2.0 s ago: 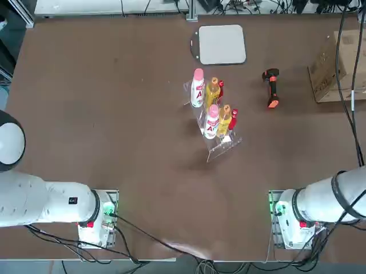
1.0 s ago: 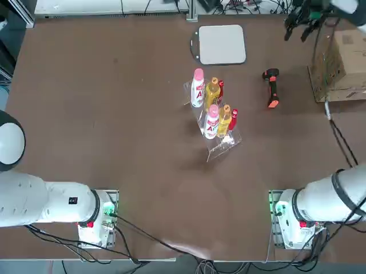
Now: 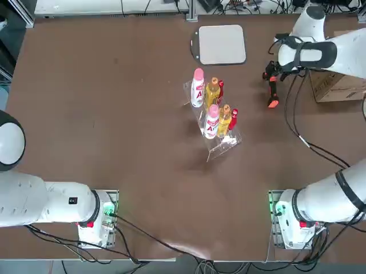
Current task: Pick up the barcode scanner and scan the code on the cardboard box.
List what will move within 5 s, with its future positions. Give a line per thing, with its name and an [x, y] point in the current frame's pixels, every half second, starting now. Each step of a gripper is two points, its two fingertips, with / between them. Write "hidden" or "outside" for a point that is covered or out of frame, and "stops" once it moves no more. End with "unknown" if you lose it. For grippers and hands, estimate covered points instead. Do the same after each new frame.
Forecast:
black and orange barcode scanner: [272, 87] [272, 87] [272, 87] [272, 87] [272, 87] [273, 82] [296, 51] [335, 39] [350, 39] [356, 42] [361, 45]
right gripper: [266, 79]/[281, 81] [266, 87]/[280, 87] [265, 92]/[278, 92] [266, 93]/[277, 94] [268, 95]/[275, 95] [269, 89]/[277, 90] [290, 59]/[299, 60] [329, 48]/[338, 50] [344, 49]/[353, 51] [352, 52]/[361, 55] [357, 55]/[365, 58]

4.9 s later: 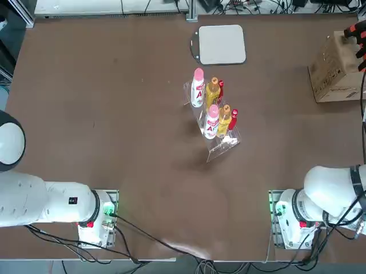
black and orange barcode scanner: [361, 45] [361, 45] [352, 39] [335, 36] [297, 43] [276, 67] [271, 82] [270, 87] stops
right gripper: [357, 55]/[365, 58] [357, 55]/[365, 58] [347, 50]/[356, 52] [329, 45]/[338, 47] [290, 52]/[299, 53] [270, 75]/[279, 76] [266, 90]/[275, 90] [264, 90]/[275, 90] [263, 86]/[277, 87] [268, 75]/[284, 76] [291, 43]/[309, 44]

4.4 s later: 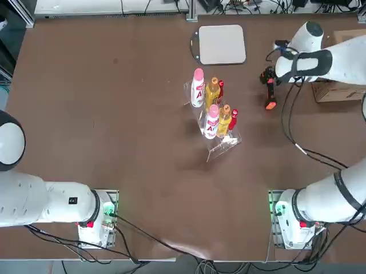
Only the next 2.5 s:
right gripper: [262, 83]/[278, 84] [285, 51]/[303, 52] [308, 19]/[328, 20] [313, 13]/[334, 13] [312, 14]/[333, 15] [311, 16]/[332, 17]

